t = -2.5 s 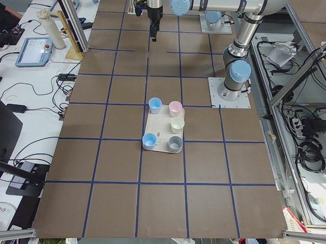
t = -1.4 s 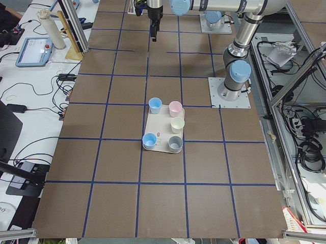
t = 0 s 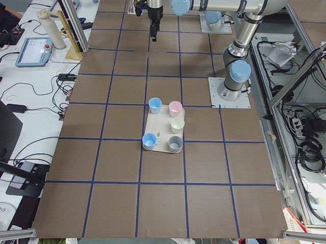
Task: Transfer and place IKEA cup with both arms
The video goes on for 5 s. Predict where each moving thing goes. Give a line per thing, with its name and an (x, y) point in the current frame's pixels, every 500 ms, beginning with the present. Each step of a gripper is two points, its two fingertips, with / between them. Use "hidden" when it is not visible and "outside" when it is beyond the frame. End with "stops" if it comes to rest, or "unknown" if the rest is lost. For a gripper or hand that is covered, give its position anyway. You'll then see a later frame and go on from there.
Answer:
robot's left gripper: (155, 41)/(157, 31) (154, 41)/(157, 31) (154, 41)/(157, 30) (156, 39)/(158, 27) (158, 35)/(156, 20) (159, 26)/(153, 10) (161, 17)/(153, 3) (164, 8)/outside (163, 1)/outside outside outside

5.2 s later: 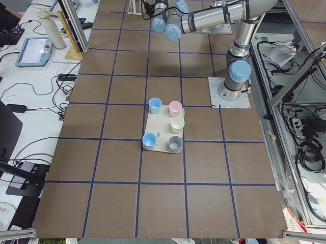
yellow cup: hidden hidden hidden (158, 18) (157, 40) (155, 72) (151, 102) (149, 117) (148, 120) stops
cream cup: (177, 125) (177, 125) (177, 125) (177, 125) (177, 125) (177, 125) (177, 125) (177, 125) (177, 124) (176, 123) (170, 124)
grey cup: (175, 144) (175, 144) (175, 144) (175, 144) (175, 144) (175, 144) (175, 144) (175, 144) (174, 143) (174, 142) (169, 143)
robot's left gripper: outside outside outside (160, 11)/(160, 10) (160, 50)/(160, 49) (155, 77)/(155, 76) (149, 112)/(149, 111) (147, 124)/(148, 124) (148, 126)/(148, 126) (145, 129)/(146, 129) (146, 127)/(147, 126)

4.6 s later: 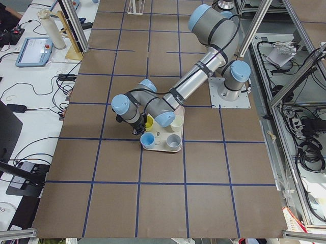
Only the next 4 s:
cream cup: (176, 123) (169, 124) (162, 126) stops
grey cup: (174, 142) (168, 143) (162, 145) stops
robot's left gripper: (145, 130)/(146, 129) (147, 127)/(147, 126) (148, 127)/(148, 126) (148, 128)/(148, 127) (149, 128)/(150, 127) (149, 129)/(150, 127) (144, 131)/(150, 118) (141, 106)/(147, 93) (144, 64)/(148, 53)

